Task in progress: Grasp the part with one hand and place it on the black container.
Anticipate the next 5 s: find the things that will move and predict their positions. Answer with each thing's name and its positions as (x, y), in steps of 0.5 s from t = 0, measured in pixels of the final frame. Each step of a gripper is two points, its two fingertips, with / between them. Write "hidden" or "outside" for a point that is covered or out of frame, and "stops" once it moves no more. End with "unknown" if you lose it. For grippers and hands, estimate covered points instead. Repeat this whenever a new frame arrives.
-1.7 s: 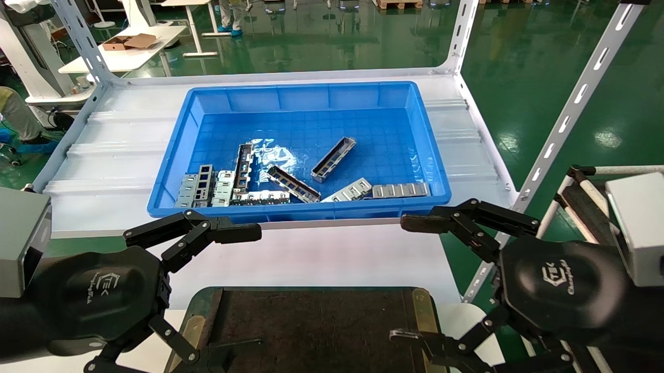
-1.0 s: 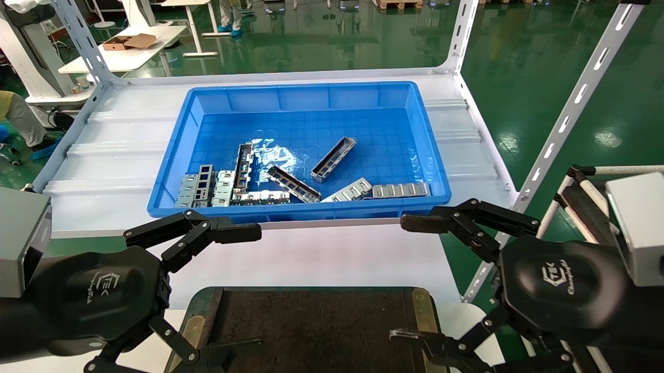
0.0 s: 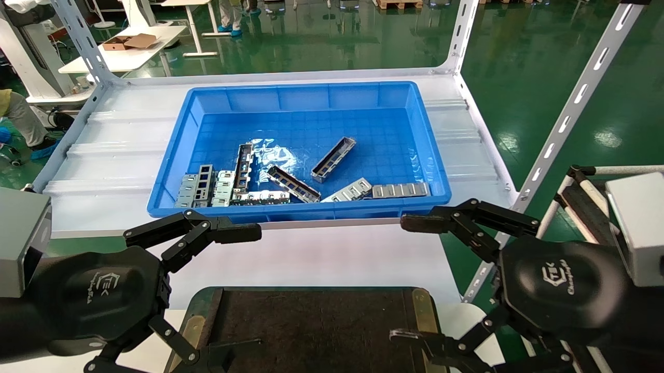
metal multi-port connector: (333, 160) (333, 160) (333, 160) (333, 160) (333, 160) (333, 160) (333, 160) (333, 160) (331, 158) (338, 136) (358, 118)
robot's left gripper: (253, 329)/(252, 240) (262, 302)/(255, 221) (297, 242)/(280, 184) (329, 176)/(304, 137) (344, 144)/(316, 116) (340, 152)/(312, 128) (339, 164)/(312, 142) (336, 168)/(312, 151) (328, 166)/(314, 157) (333, 146)/(325, 141) (348, 126)/(341, 119)
robot's right gripper: (434, 326)/(436, 237) (434, 326)/(436, 237) (434, 326)/(436, 237) (434, 326)/(436, 237) (434, 326)/(436, 237) (434, 326)/(436, 237) (434, 325)/(435, 237) (428, 316)/(430, 242) (419, 297)/(421, 255) (416, 281)/(417, 269) (416, 277)/(417, 273)

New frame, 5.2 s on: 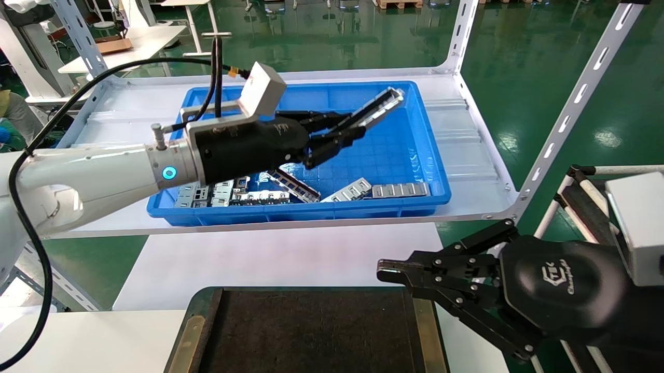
metal multi-port connector: (366, 115) (380, 197) (365, 243) (350, 290) (342, 307) (340, 308) (340, 316) (339, 320) stops
robot's left gripper: (354, 136)/(347, 128) (360, 213)/(355, 203) (359, 307)/(354, 296) (346, 325)/(338, 318) (342, 314)/(334, 311) (342, 317)/(334, 316) (341, 326)/(332, 325) (340, 333)/(332, 333) (341, 338)/(332, 338) (347, 333)/(332, 334) (354, 323)/(327, 319)
robot's right gripper: (416, 277)/(417, 273) (416, 277)/(417, 273) (416, 277)/(417, 273) (416, 277)/(417, 273) (416, 277)/(417, 273) (416, 277)/(417, 273) (416, 277)/(417, 273) (416, 277)/(417, 273) (416, 277)/(417, 272) (417, 286)/(418, 265) (422, 305)/(424, 250)

